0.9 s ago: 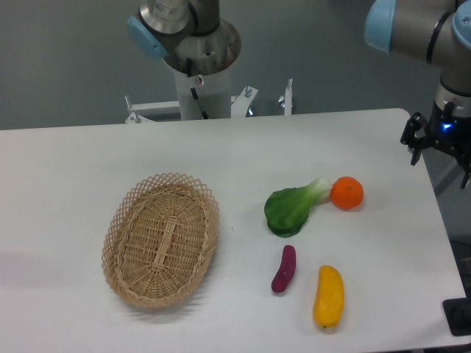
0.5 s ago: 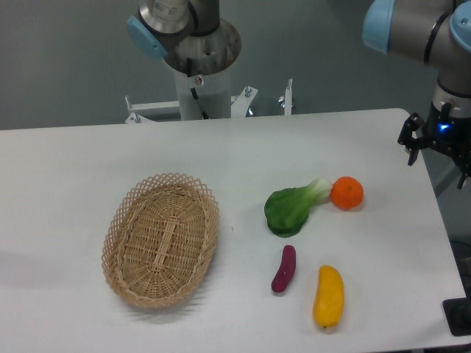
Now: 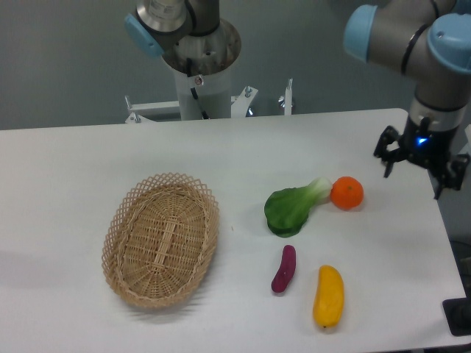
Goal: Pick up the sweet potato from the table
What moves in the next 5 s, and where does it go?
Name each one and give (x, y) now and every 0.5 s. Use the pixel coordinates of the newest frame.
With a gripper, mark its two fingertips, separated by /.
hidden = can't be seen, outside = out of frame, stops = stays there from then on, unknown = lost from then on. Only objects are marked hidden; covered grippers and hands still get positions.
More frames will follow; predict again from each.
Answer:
gripper: (435, 194)/(389, 175) (375, 222)/(328, 209) (313, 254)/(272, 240) (299, 274)/(260, 258) (302, 275)/(264, 260) (303, 271)/(266, 257) (301, 270)/(265, 256) (303, 270)/(267, 256) (303, 270)/(269, 257) (298, 270)/(274, 261) (297, 270)/(283, 264)

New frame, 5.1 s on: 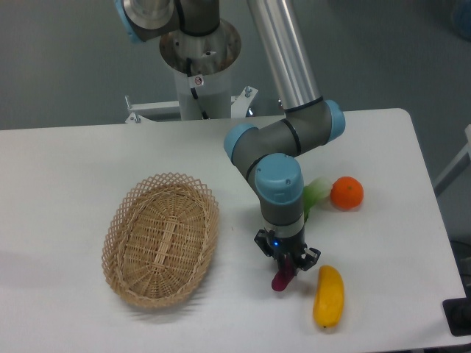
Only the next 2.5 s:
purple sweet potato: (286, 268) (305, 277) (356, 263) (411, 218) (414, 205) (414, 205)
gripper: (297, 270)/(283, 264) (314, 279)/(300, 274) (368, 263)/(349, 259) (427, 216)/(407, 212) (428, 206)/(408, 201) (428, 205)/(408, 201)

